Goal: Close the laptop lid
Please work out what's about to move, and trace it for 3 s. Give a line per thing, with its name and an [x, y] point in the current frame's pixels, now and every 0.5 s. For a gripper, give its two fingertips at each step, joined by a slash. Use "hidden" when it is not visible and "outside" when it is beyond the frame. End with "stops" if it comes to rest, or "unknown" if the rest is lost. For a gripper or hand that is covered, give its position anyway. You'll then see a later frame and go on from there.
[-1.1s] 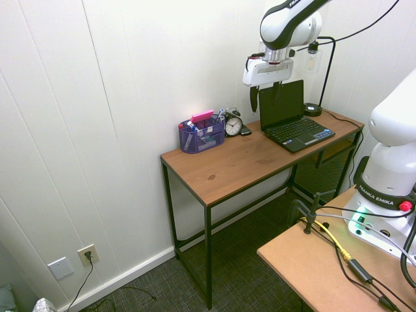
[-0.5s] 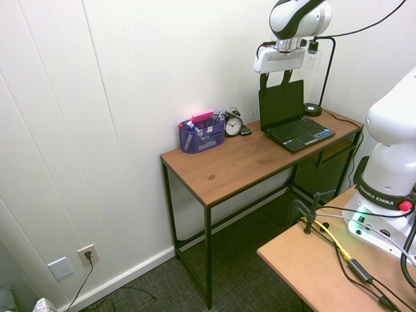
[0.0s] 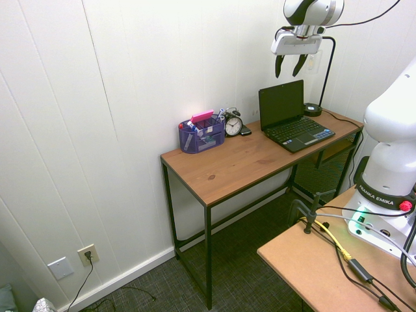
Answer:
black laptop: [292, 118] [292, 118] [292, 118] [292, 118] [292, 118] [295, 120] [299, 127]
robot gripper: [277, 77]/[293, 76] [275, 73]/[291, 73] [274, 77]/[282, 77] [275, 84]/[277, 85] [278, 92]/[280, 92] [285, 98]/[287, 98] [293, 110]/[295, 110]

